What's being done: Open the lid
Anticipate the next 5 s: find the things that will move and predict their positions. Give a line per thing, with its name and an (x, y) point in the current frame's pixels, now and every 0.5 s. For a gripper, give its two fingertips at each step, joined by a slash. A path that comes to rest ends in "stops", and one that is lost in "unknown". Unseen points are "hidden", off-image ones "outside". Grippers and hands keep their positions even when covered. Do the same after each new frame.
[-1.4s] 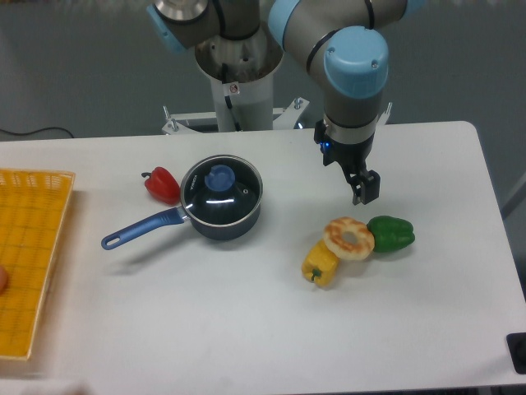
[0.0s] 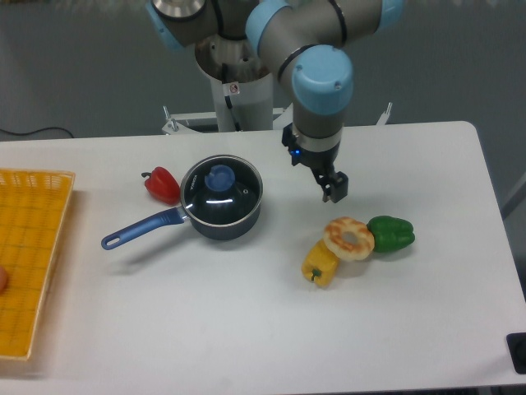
gripper: (326, 197)/(297, 164) (292, 188)/(259, 158) (257, 193)/(233, 157) (217, 207)/(212, 165) (202, 207)/(206, 165) (202, 197)/(209, 156) (211, 199)/(220, 159) (213, 200)/(222, 161) (213, 196)/(222, 157) (216, 193)/(223, 159) (219, 191)/(224, 160)

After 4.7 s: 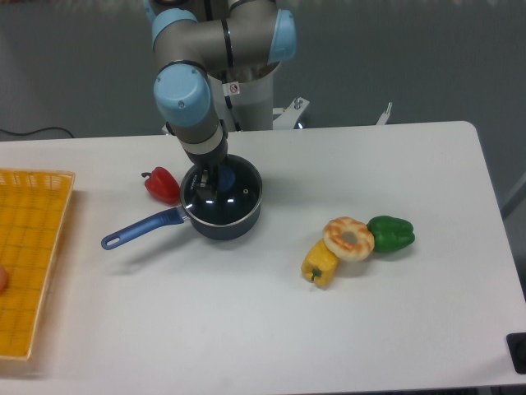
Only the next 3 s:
glass lid with blue knob: (221, 190) (221, 189) (221, 189) (222, 191) (223, 193) (221, 195) (224, 203)
gripper: (218, 192)/(224, 158) (219, 192)/(223, 160) (218, 194)/(221, 162) (219, 193)/(221, 167) (220, 193)/(221, 175) (219, 193)/(220, 174) (221, 203)/(219, 184)

